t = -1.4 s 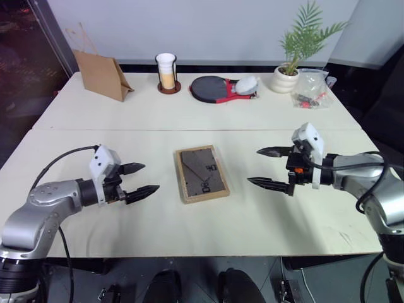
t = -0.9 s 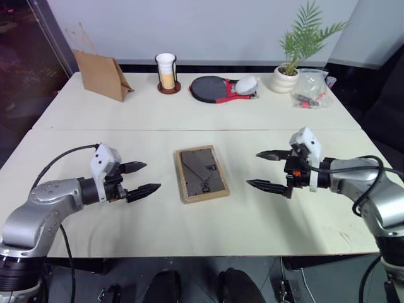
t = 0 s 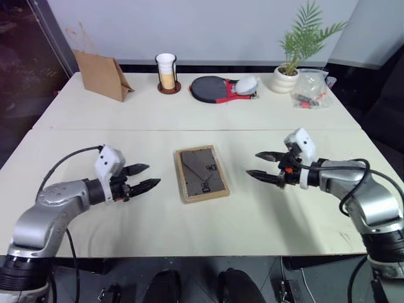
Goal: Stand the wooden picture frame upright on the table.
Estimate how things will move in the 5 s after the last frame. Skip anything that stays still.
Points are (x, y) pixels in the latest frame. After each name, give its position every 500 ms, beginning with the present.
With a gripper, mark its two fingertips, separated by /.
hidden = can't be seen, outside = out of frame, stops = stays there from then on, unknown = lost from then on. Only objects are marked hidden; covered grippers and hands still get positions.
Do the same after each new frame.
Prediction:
wooden picture frame: (202, 174) (202, 174) (200, 176) (196, 180) (193, 184) (192, 185) (186, 184) (183, 182) (188, 179) (196, 170) (198, 168)
left gripper: (150, 166)/(161, 179) (173, 178)/(175, 180) (174, 180)/(178, 182) (167, 181)/(174, 184) (160, 182)/(170, 186) (166, 189)/(174, 187) (172, 191)/(179, 187) (173, 194)/(181, 191) (178, 195)/(186, 191) (187, 189)/(194, 185) (188, 188)/(195, 183)
right gripper: (255, 155)/(246, 171) (237, 167)/(235, 169) (230, 173)/(229, 174) (229, 177)/(228, 179) (227, 182)/(227, 183) (222, 187)/(221, 188) (210, 192)/(210, 193) (206, 193)/(206, 194) (229, 160)/(228, 162) (210, 135)/(202, 153) (203, 136)/(192, 158)

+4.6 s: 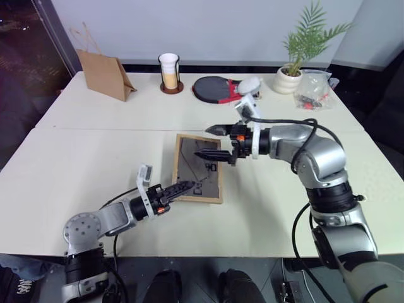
wooden picture frame: (198, 168) (198, 167) (196, 167) (194, 164) (189, 168) (186, 172) (183, 175) (186, 165) (194, 139) (189, 149) (199, 154)
left gripper: (189, 188)/(196, 183) (188, 188)/(195, 183) (186, 187)/(193, 182) (185, 184)/(192, 178) (180, 188)/(186, 183) (177, 192)/(183, 187) (174, 196)/(180, 191) (167, 203)/(175, 198) (134, 145)/(148, 167) (158, 139)/(172, 160) (153, 148)/(168, 170)
right gripper: (205, 131)/(194, 153) (202, 135)/(191, 159) (201, 134)/(190, 161) (237, 119)/(228, 149) (236, 119)/(233, 145) (214, 134)/(214, 152) (193, 149)/(196, 159) (193, 142)/(196, 152) (209, 145)/(207, 158) (203, 163)/(198, 175) (208, 173)/(203, 192)

